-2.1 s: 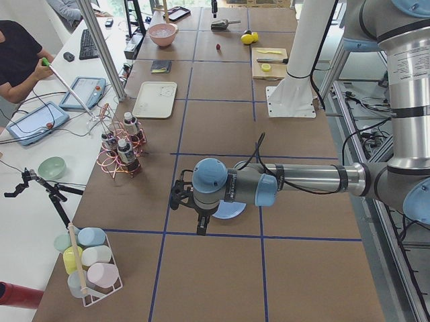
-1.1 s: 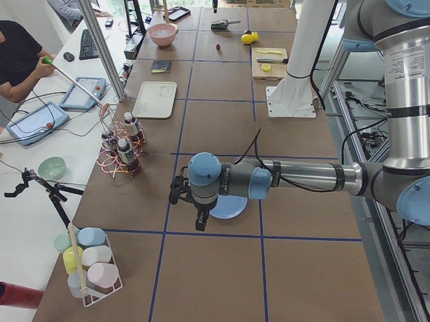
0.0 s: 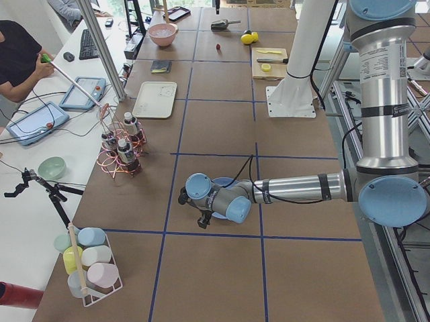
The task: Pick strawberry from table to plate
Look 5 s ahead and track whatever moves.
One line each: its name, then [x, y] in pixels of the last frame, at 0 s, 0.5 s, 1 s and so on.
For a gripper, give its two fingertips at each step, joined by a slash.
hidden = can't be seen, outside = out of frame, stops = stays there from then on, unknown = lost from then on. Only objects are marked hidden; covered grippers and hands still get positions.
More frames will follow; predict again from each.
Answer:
blue plate: [225, 199] [225, 199] [225, 199] [225, 199] [222, 168] [217, 133] [214, 100] stops
reacher stick with green handle: [77, 85] [77, 85] [77, 84] [78, 83] [77, 83] [77, 84] [76, 85] [74, 86] [71, 91] [67, 97] [65, 101]
robot's left gripper: [208, 223]/[217, 205] [207, 223]/[215, 205] [209, 223]/[215, 208] [212, 220]/[215, 212] [211, 205]/[211, 204] [208, 162]/[208, 161] [213, 118]/[213, 117] [217, 111]/[216, 110] [218, 110]/[218, 109] [217, 110]/[216, 105] [216, 107]/[215, 93]
robot's right gripper: [217, 16]/[217, 12] [217, 16]/[216, 12] [217, 16]/[216, 13] [217, 16]/[216, 13] [216, 16]/[216, 13] [216, 16]/[215, 13] [216, 18]/[214, 15] [215, 18]/[214, 16] [215, 19]/[214, 17] [215, 24]/[214, 22] [215, 44]/[214, 38]

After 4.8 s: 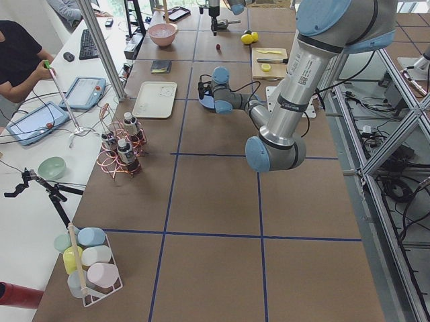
red strawberry: [218, 47] [218, 47] [218, 47] [217, 50] [216, 54] [215, 56] hidden hidden hidden hidden hidden
robot's left gripper: [216, 108]/[215, 96] [216, 107]/[215, 92] [215, 107]/[214, 93] [215, 107]/[214, 93] [215, 108]/[214, 93] [208, 119]/[208, 104] [207, 125]/[208, 109] stops
robot's right gripper: [215, 38]/[213, 33] [217, 49]/[216, 42] [218, 51]/[217, 45] [218, 51]/[217, 48] [215, 52]/[215, 50] [216, 73]/[217, 72] [214, 94]/[216, 93] [211, 99]/[213, 98] [211, 100]/[212, 98] [212, 99]/[213, 97] [212, 100]/[215, 95]

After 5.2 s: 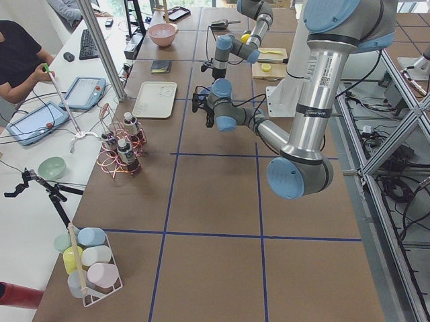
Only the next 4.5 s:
robot's left gripper: [207, 125]/[208, 110] [208, 134]/[209, 119] [200, 152]/[206, 137] [193, 183]/[204, 166] [189, 214]/[199, 194] [203, 224]/[208, 200] [200, 229]/[206, 205] [195, 232]/[201, 209] [199, 234]/[205, 211] [196, 232]/[202, 209]
robot's right gripper: [212, 98]/[216, 91] [209, 62]/[211, 57] [203, 26]/[202, 21] [202, 13]/[201, 9] [205, 11]/[203, 6] stops

